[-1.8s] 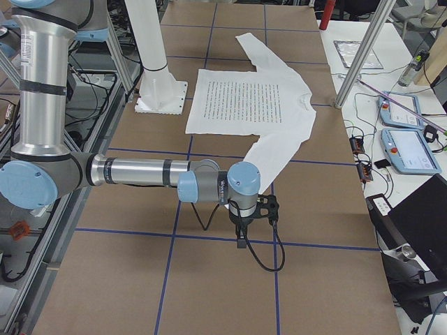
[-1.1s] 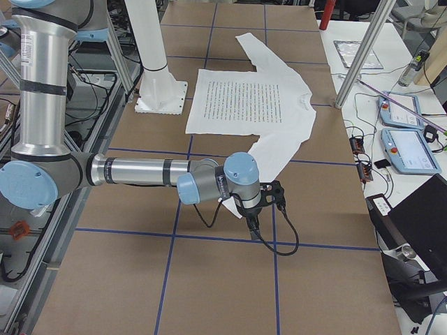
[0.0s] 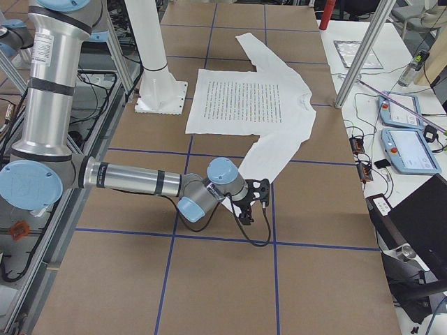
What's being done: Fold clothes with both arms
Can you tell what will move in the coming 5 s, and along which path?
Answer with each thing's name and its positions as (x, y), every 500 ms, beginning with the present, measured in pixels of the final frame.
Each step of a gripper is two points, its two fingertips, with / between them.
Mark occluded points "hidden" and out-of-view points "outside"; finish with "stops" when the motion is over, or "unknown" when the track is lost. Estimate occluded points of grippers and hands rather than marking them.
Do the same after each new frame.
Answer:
white long-sleeve printed shirt: (258, 112) (258, 112) (258, 112) (258, 112) (258, 111) (258, 109) (258, 108) (257, 105) (256, 100) stops
robot's right gripper: (253, 198)/(252, 220) (238, 202)/(234, 220) (241, 205)/(239, 219) (242, 207)/(240, 220) (240, 209)/(239, 219) (242, 208)/(242, 208) (266, 178)/(266, 179) (293, 123)/(293, 123) (295, 87)/(295, 87) (293, 67)/(293, 67) (280, 71)/(280, 71)

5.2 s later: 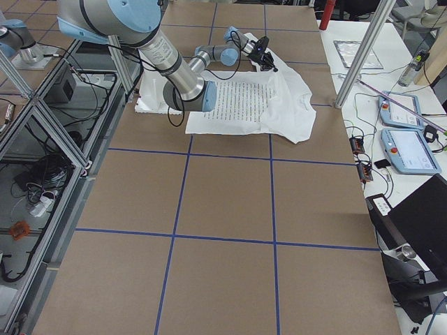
robot's left gripper: outside outside outside outside outside (260, 6)/(253, 12) (251, 21)/(245, 27) (245, 29)/(239, 34) (242, 32)/(236, 37) stops
robot's right gripper: (277, 71)/(277, 71) (276, 66)/(276, 66) (280, 58)/(277, 67) (294, 65)/(291, 75) (305, 83)/(306, 97) (293, 108)/(295, 124) (282, 115)/(285, 132) (280, 118)/(282, 134) stops

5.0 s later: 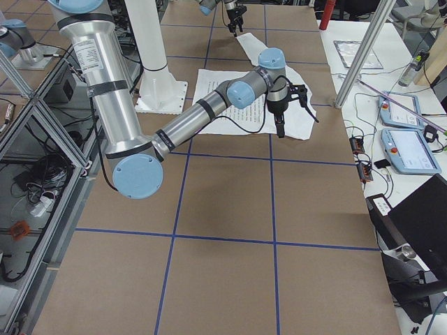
robot's left gripper: (241, 33)/(236, 38) (242, 34)/(237, 39) (241, 36)/(236, 40) (240, 38)/(238, 39) (240, 38)/(240, 38) (248, 40)/(248, 40) (267, 48)/(267, 48) (278, 63)/(278, 63) (276, 82)/(276, 82) (261, 100)/(261, 100) (257, 88)/(254, 91)

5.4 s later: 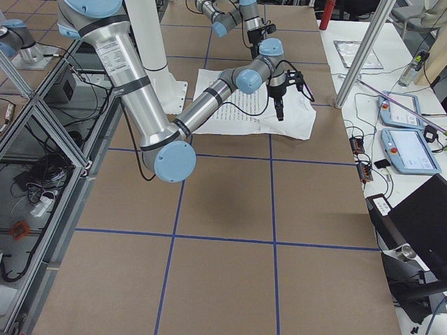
robot's left gripper: (264, 64)/(259, 68) (272, 44)/(264, 48) (272, 40)/(264, 44) (272, 40)/(264, 44) (272, 40)/(264, 44) (272, 40)/(264, 44) (271, 39)/(264, 44) (271, 39)/(264, 43) (270, 38)/(263, 42) (270, 36)/(263, 40) (270, 33)/(263, 38)
robot's right gripper: (279, 106)/(281, 120) (286, 96)/(286, 107) (283, 96)/(282, 104) (277, 103)/(276, 109) (275, 109)/(274, 114) (275, 114)/(276, 117) (282, 122)/(286, 123) (289, 125)/(295, 127) (287, 116)/(292, 120) (282, 110)/(284, 116) (271, 116)/(272, 121)

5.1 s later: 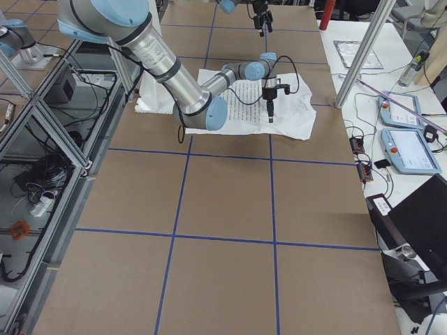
robot's left gripper: (270, 33)/(262, 37) (270, 33)/(262, 38) (270, 34)/(262, 38) (267, 33)/(260, 38) (249, 29)/(242, 33) (224, 41)/(220, 45) (211, 57)/(210, 62) (207, 66)/(207, 69) (203, 68)/(202, 71) (200, 69)/(200, 72) (200, 71)/(199, 74)
robot's right gripper: (270, 117)/(271, 123) (267, 123)/(269, 128) (266, 132)/(268, 137) (261, 117)/(264, 124) (243, 111)/(243, 123) (218, 111)/(216, 124) (211, 109)/(209, 122) stops

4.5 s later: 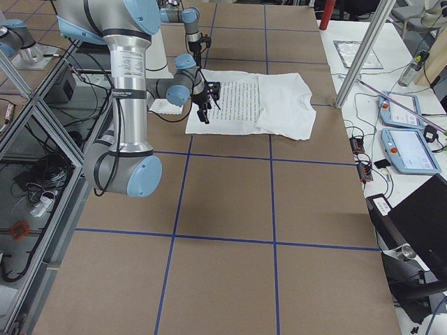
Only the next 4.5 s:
robot's left gripper: (200, 69)/(199, 72) (200, 71)/(199, 74) (200, 72)/(200, 74) (202, 72)/(201, 73) (204, 70)/(203, 71) (206, 62)/(206, 63) (209, 59)/(209, 60) stops
robot's right gripper: (210, 110)/(208, 123) (210, 110)/(208, 123) (210, 110)/(208, 123) (210, 110)/(208, 123) (209, 109)/(207, 123) (202, 110)/(199, 124) (193, 118)/(189, 131) (189, 124)/(186, 135) (187, 128)/(185, 136) (187, 128)/(185, 136)

